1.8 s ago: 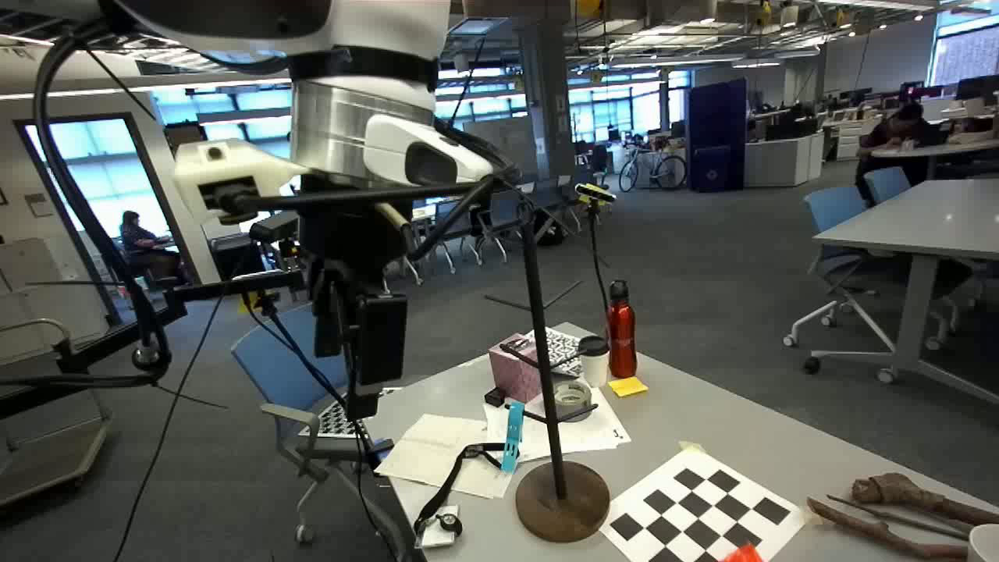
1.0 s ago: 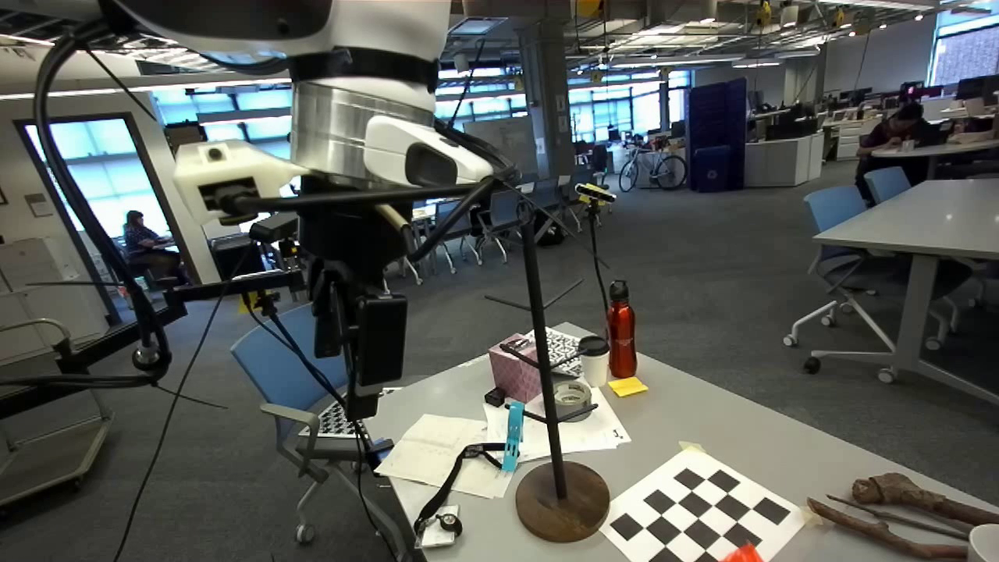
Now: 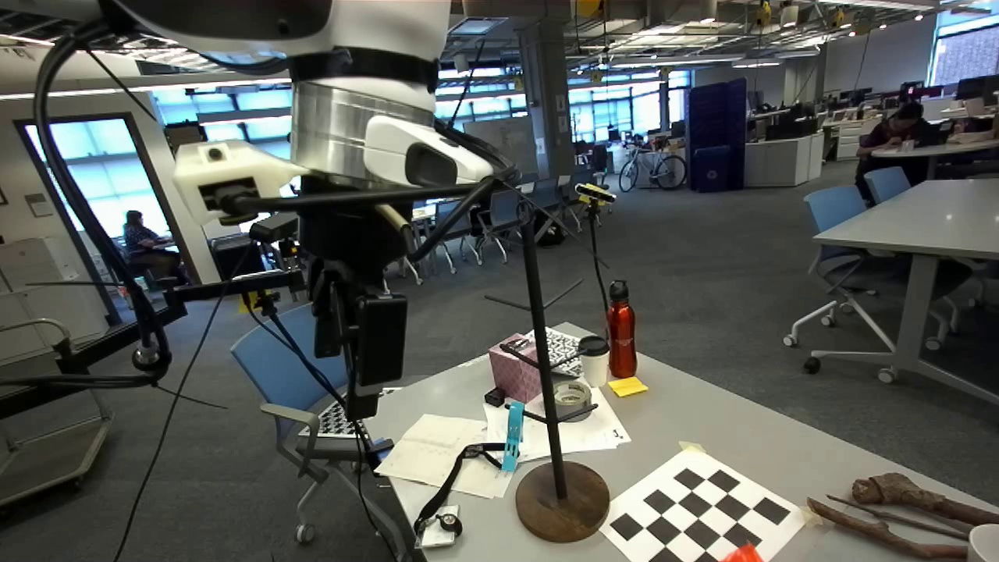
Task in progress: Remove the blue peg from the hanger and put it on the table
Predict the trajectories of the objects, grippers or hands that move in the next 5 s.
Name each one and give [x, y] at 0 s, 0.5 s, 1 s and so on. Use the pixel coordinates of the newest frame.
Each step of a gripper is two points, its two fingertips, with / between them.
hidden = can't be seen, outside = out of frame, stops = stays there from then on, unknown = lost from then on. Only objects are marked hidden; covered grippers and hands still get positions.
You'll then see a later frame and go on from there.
gripper: [360, 417]/[330, 360] [360, 417]/[330, 360] [360, 417]/[330, 361] [353, 436]/[323, 380] [369, 474]/[337, 418] [397, 472]/[361, 426] [424, 461]/[387, 425] [426, 463]/[390, 428] [429, 465]/[392, 430] [452, 474]/[416, 438] [488, 473]/[450, 442]

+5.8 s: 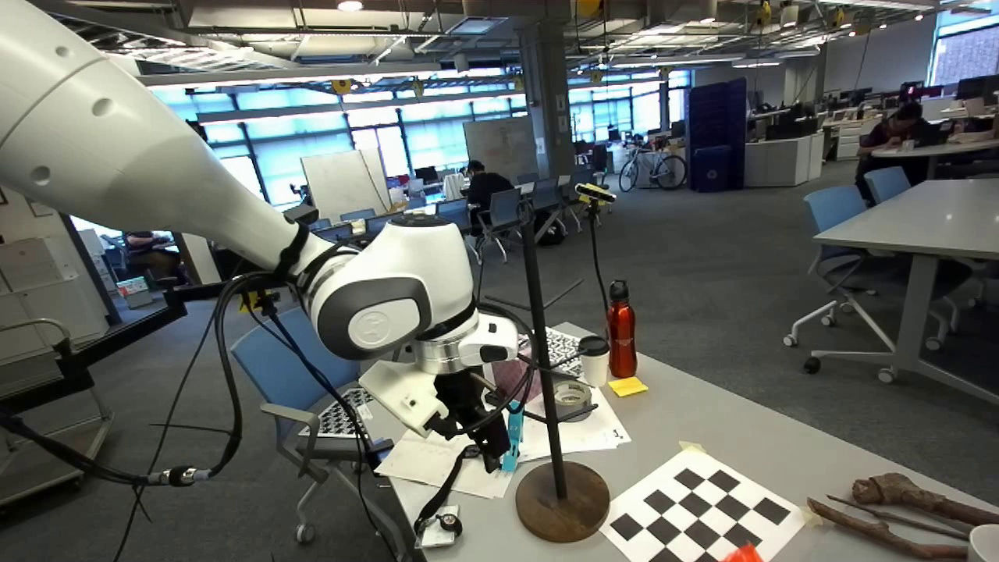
gripper: [492, 467]/[454, 438] [491, 471]/[450, 443] [501, 457]/[458, 428] [509, 453]/[467, 423] [504, 455]/[461, 425] [509, 454]/[466, 427] [521, 448]/[480, 422] [527, 451]/[487, 424] [530, 454]/[490, 427] [526, 454]/[503, 437] [523, 449]/[511, 440]

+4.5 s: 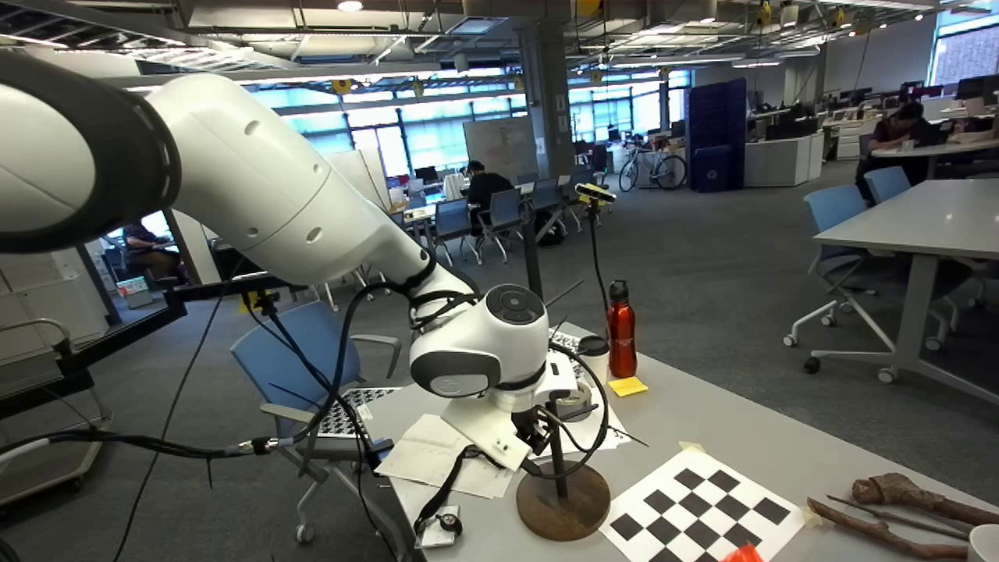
blue peg: hidden hidden hidden hidden hidden hidden [504, 486] [525, 519] [529, 533] stops
gripper: [527, 454]/[502, 436] [523, 449]/[511, 441] [515, 442]/[503, 434] [502, 433]/[491, 426] [490, 431]/[479, 423] [471, 458]/[459, 449] [498, 496]/[486, 487] [525, 541]/[512, 531] [533, 545]/[520, 535] [549, 555]/[513, 526] [555, 529]/[511, 499]

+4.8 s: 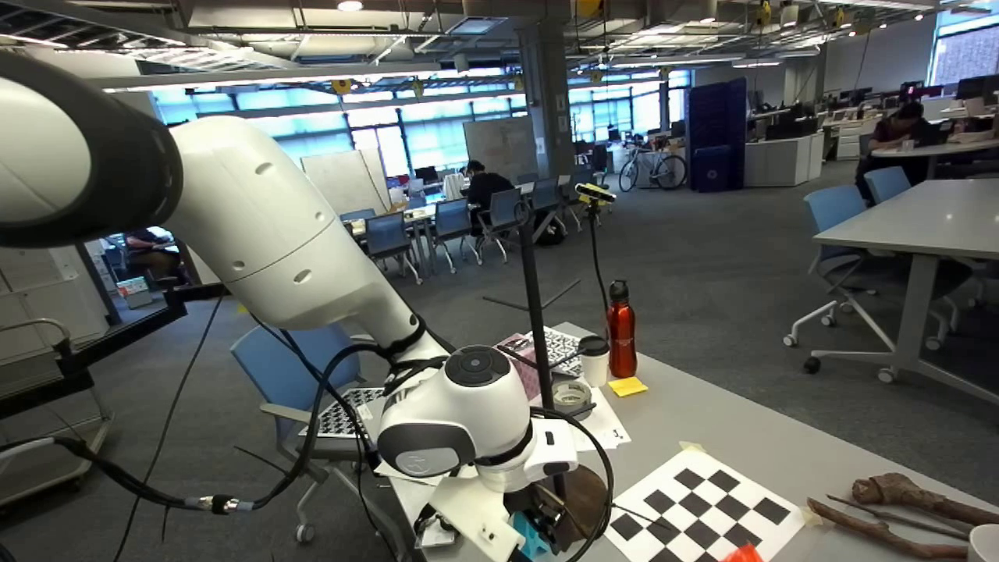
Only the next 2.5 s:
gripper: [555, 547]/[511, 514] [548, 499]/[504, 474] [538, 452]/[492, 432] [530, 408]/[484, 392] [525, 398]/[479, 383] [525, 399]/[479, 384]

